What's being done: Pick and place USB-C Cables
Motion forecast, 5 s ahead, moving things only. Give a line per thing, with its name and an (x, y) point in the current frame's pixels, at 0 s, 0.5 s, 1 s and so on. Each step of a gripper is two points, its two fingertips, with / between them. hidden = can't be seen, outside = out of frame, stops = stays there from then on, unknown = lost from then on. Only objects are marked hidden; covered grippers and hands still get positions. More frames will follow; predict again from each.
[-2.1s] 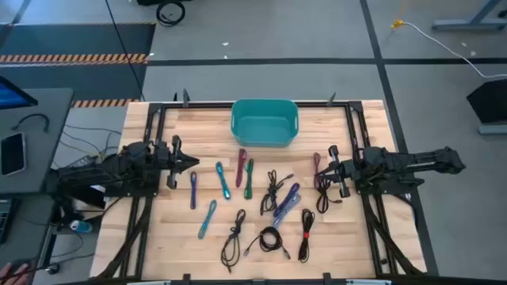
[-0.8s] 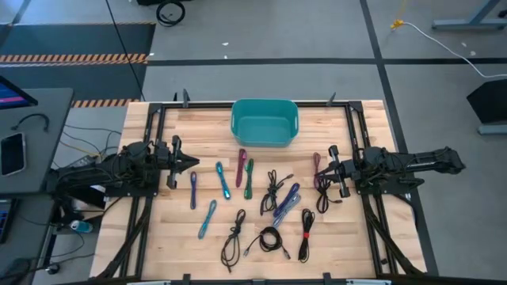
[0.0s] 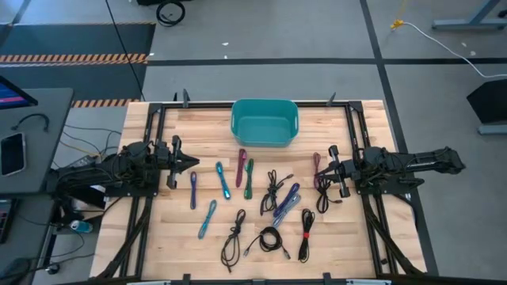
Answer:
robot's left gripper: (200, 161)/(200, 163) (200, 154)/(200, 156) (192, 134)/(192, 135) stops
robot's right gripper: (315, 176)/(314, 175) (313, 171)/(313, 170) (313, 155)/(314, 153) (316, 159)/(316, 158) (345, 136)/(344, 135) (359, 132)/(358, 131) (339, 127)/(338, 124) (329, 137)/(331, 133) (324, 167)/(327, 163) (328, 181)/(333, 176) (319, 190)/(328, 182)

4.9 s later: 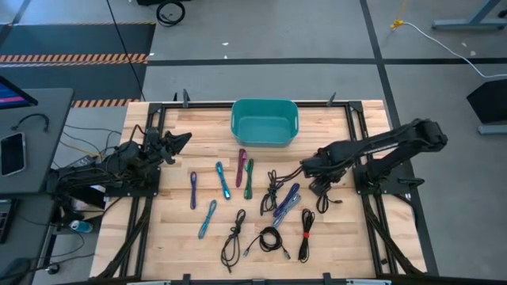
black coiled cable: (324, 193) (327, 195) (318, 182) (301, 158) (285, 134) (270, 117) (271, 121) (264, 132) (261, 135) stops
robot's left gripper: (192, 134)/(192, 135) (192, 134)/(192, 135) (192, 134)/(192, 135) (193, 136)/(193, 136) (194, 136)/(194, 137) (195, 138)/(195, 139) (195, 138)/(195, 139) (195, 138)/(195, 139) (195, 138)/(195, 139) (196, 139)/(196, 140) (199, 159)/(199, 159)
robot's right gripper: (323, 188)/(331, 180) (321, 193)/(328, 184) (323, 190)/(324, 189) (301, 168)/(301, 167) (277, 123)/(278, 122) (257, 104)/(257, 103) (261, 120)/(261, 119) (255, 136)/(255, 135) (255, 140)/(254, 135) (247, 126)/(246, 120) (262, 98)/(262, 88)

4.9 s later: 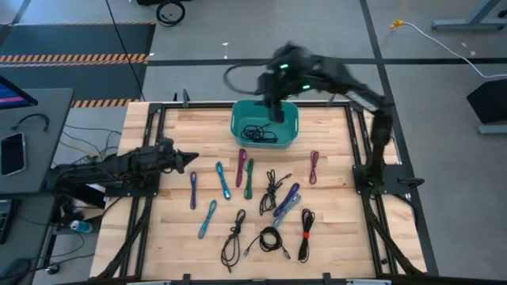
purple bundled cable: (193, 190) (193, 190) (193, 190) (193, 190) (193, 190) (189, 194) (188, 195) (188, 195) (192, 195) (211, 166) (218, 136)
robot's left gripper: (199, 155)/(199, 155) (195, 164)/(195, 164) (190, 183)/(190, 183) (185, 188)/(193, 194) (192, 192)/(203, 197) (188, 196)/(198, 202) (179, 193)/(190, 197) (178, 198)/(189, 202) (188, 202)/(189, 202) (207, 178)/(208, 179) (220, 140)/(221, 140)
robot's right gripper: (255, 103)/(255, 94) (282, 87)/(282, 77) (274, 93)/(275, 83) (275, 100)/(275, 89) (275, 104)/(274, 94) (276, 108)/(275, 97) (277, 108)/(276, 98) (277, 109)/(276, 98) (277, 108)/(276, 99) (279, 95)/(279, 95) (262, 102)/(262, 102)

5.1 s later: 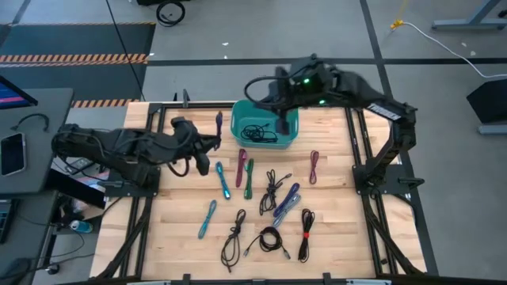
purple bundled cable: (219, 131) (219, 131) (219, 131) (219, 131) (220, 133) (236, 126) (251, 120) (266, 113) (267, 122) (269, 131) (270, 139)
robot's left gripper: (220, 138)/(221, 139) (220, 138)/(220, 139) (221, 139)/(221, 140) (221, 138)/(221, 139) (221, 139)/(222, 139) (222, 137)/(227, 148) stops
robot's right gripper: (253, 107)/(253, 107) (237, 123)/(236, 119) (232, 132)/(230, 117) (219, 140)/(215, 124) (218, 132)/(217, 130) (226, 117)/(226, 115) (257, 105)/(257, 104) (262, 119)/(262, 118) (272, 129)/(272, 128) (268, 138)/(268, 137) (271, 145)/(271, 144)

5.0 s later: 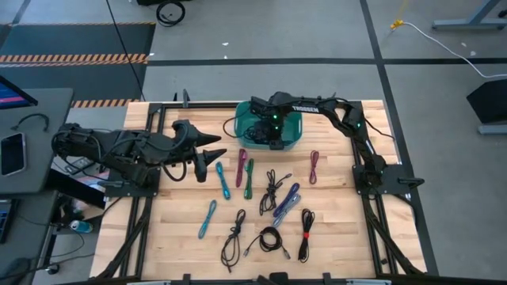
turquoise bundled cable: (223, 180) (223, 180) (223, 180) (223, 180) (223, 180) (223, 180) (223, 180) (226, 179) (232, 167) (245, 143) (259, 120)
robot's left gripper: (222, 139)/(227, 150) (221, 139)/(226, 151) (204, 144)/(212, 152) (201, 161)/(211, 166) (205, 179)/(215, 182) (216, 177)/(226, 179) (217, 182)/(227, 183) (224, 185)/(231, 186) (226, 168)/(226, 168) (232, 138)/(233, 139) (248, 103)/(248, 104)
robot's right gripper: (271, 145)/(271, 144) (260, 138)/(259, 133) (266, 143)/(265, 137) (274, 142)/(273, 135) (280, 137)/(279, 129) (280, 137)/(278, 130) (280, 137)/(278, 130) (280, 138)/(278, 130) (281, 135)/(279, 127) (294, 103)/(296, 96) (296, 92)/(299, 86)

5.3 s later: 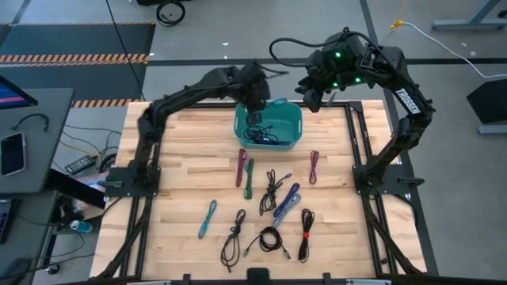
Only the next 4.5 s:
turquoise bundled cable: (267, 105) (263, 114) (259, 121) (261, 123) (263, 127) (264, 130) stops
robot's left gripper: (263, 109)/(263, 110) (268, 118)/(268, 118) (260, 116)/(260, 117) (258, 125)/(258, 126) (259, 128)/(259, 128) (260, 127)/(259, 131) (262, 108)/(263, 116) (220, 95)/(226, 103) (200, 90)/(207, 98) (205, 101)/(212, 110)
robot's right gripper: (296, 90)/(299, 84) (298, 87)/(300, 80) (296, 92)/(298, 85) (295, 100)/(296, 93) (294, 102)/(296, 94) (294, 102)/(296, 94) (295, 102)/(296, 95) (299, 113)/(300, 108) (286, 141)/(286, 141) (292, 130)/(292, 130)

